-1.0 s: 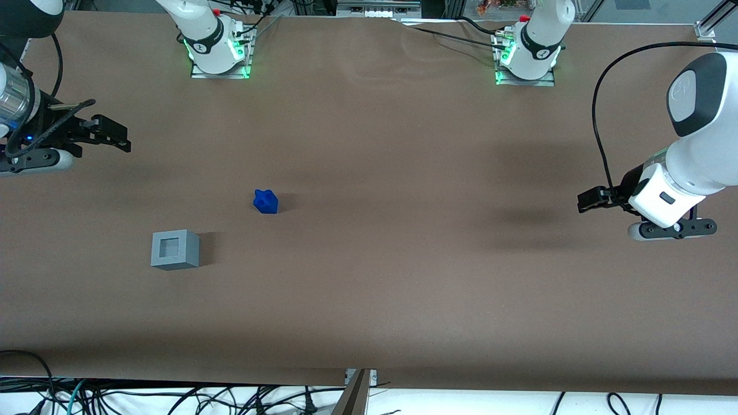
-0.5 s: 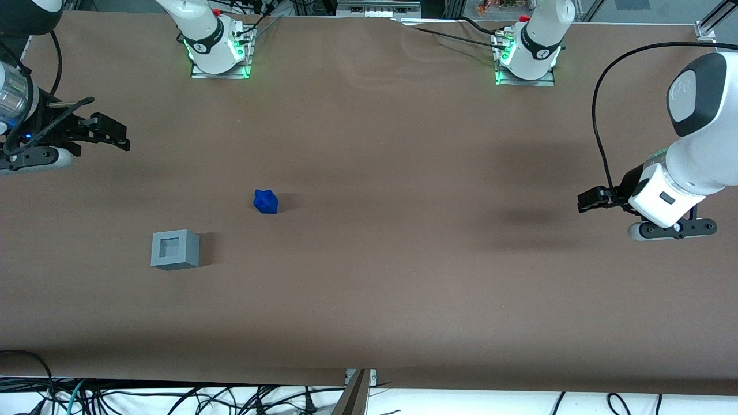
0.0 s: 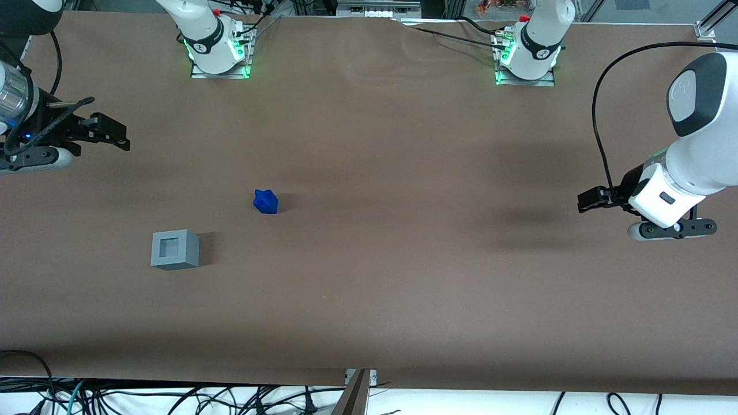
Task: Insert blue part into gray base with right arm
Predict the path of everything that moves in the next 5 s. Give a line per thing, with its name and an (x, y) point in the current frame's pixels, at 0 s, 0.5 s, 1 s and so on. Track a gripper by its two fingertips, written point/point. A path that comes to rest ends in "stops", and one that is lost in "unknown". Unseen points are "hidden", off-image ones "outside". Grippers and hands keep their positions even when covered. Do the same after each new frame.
gripper: (82, 152)/(126, 146) (82, 152)/(126, 146) (82, 152)/(126, 146) (82, 151)/(126, 146) (82, 151)/(126, 146) (83, 151)/(128, 145) (173, 181)/(211, 183) (233, 200)/(264, 204) (252, 201)/(281, 204) (257, 197)/(280, 199) (258, 200)/(274, 201)

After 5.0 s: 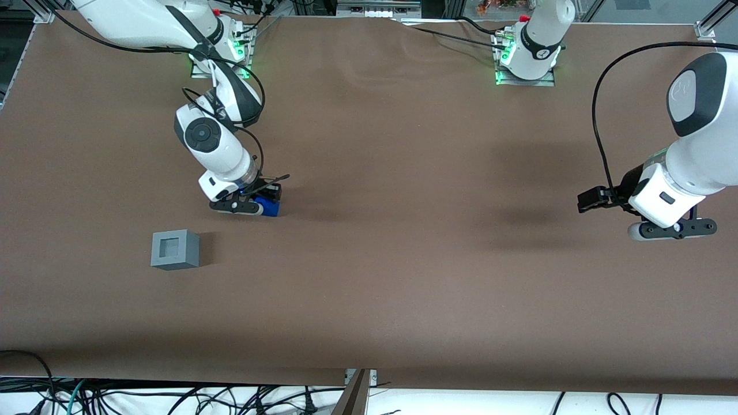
blue part: (266, 204) (231, 218) (196, 232) (160, 246) stops
gripper: (258, 200)/(274, 201) (195, 219)/(214, 216) (149, 231)/(167, 226) (149, 244)/(166, 240) (146, 243)/(164, 240) (149, 242)/(166, 239) (150, 242)/(167, 240) (152, 244)/(170, 242) (143, 248)/(175, 244) (105, 224)/(145, 219) (61, 153)/(110, 148)

